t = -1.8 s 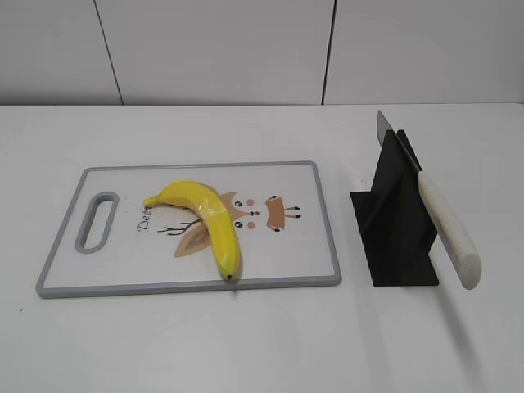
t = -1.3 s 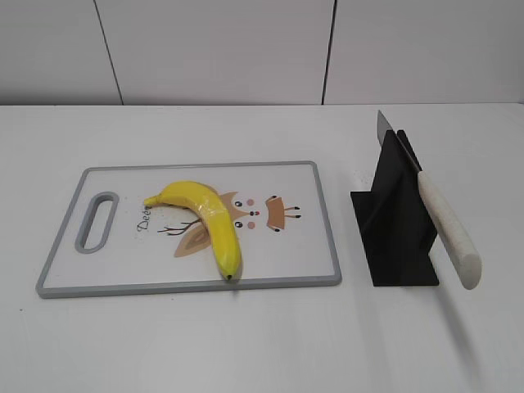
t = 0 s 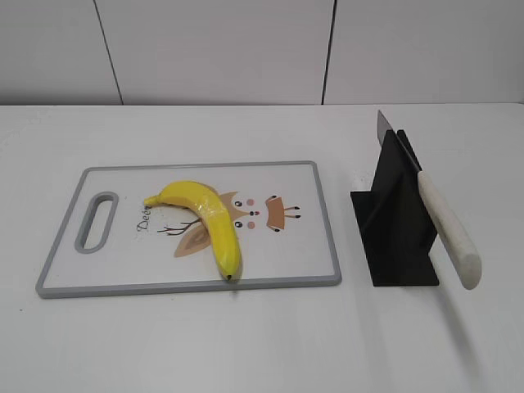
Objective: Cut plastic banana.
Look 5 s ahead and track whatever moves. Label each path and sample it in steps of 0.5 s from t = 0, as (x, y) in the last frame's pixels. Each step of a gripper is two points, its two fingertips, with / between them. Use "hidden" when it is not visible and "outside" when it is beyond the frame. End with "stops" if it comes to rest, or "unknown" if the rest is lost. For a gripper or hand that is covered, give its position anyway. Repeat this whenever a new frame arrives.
knife with white handle: (427, 194) (427, 194) (427, 194) (427, 194) (427, 194) (428, 195) (437, 181) (447, 124) (424, 79) (356, 76) (278, 89)
robot's right gripper: outside outside outside (442, 230)/(495, 223) (416, 250)/(466, 245) (435, 253)/(452, 252) (436, 240)/(454, 240) (459, 190)/(479, 190) (455, 125)/(470, 120) (422, 124)/(427, 113) (354, 113)/(354, 102)

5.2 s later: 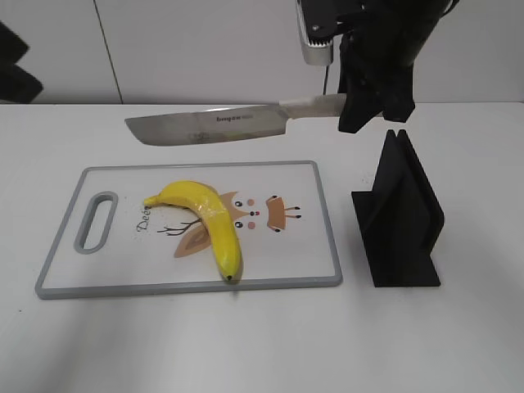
knife with white handle: (259, 120) (231, 144) (223, 145) (226, 161) (231, 183) (230, 151) (228, 140) (225, 144) (229, 145) (251, 82) (284, 70)
robot's left gripper: (24, 52)/(31, 102) (137, 109)/(133, 147) (148, 156)/(148, 158) (154, 178)/(154, 178) (167, 215)/(167, 215) (156, 176)/(156, 176) (148, 161)/(148, 162) (158, 126)/(162, 169) (85, 29)/(112, 64) outside outside
robot's right gripper: (344, 128)/(341, 118) (318, 151)/(314, 141) (304, 155)/(301, 145) (298, 174)/(295, 165) (301, 209)/(298, 200) (304, 165)/(301, 156) (308, 154)/(305, 144) (310, 154)/(307, 145) (314, 161)/(312, 152) (298, 105)/(305, 99) (302, 94)/(313, 92)

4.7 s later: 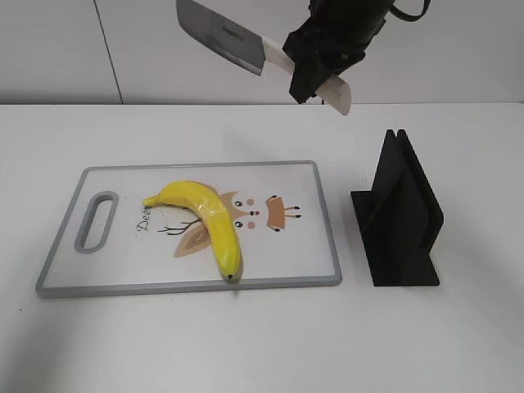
knife with white handle: (261, 54) (302, 82) (342, 111) (393, 120) (419, 136) (444, 152) (453, 167) (439, 180) (431, 191) (428, 195) (428, 195)
robot's right gripper: (296, 98)/(305, 94) (320, 106)/(332, 105) (364, 165)/(377, 163) (405, 175)/(421, 175) (483, 210)/(501, 210) (476, 225)/(494, 225) (457, 216)/(475, 217) (442, 235)/(458, 234) (433, 243)/(453, 243) (413, 215)/(476, 215) (521, 108)/outside

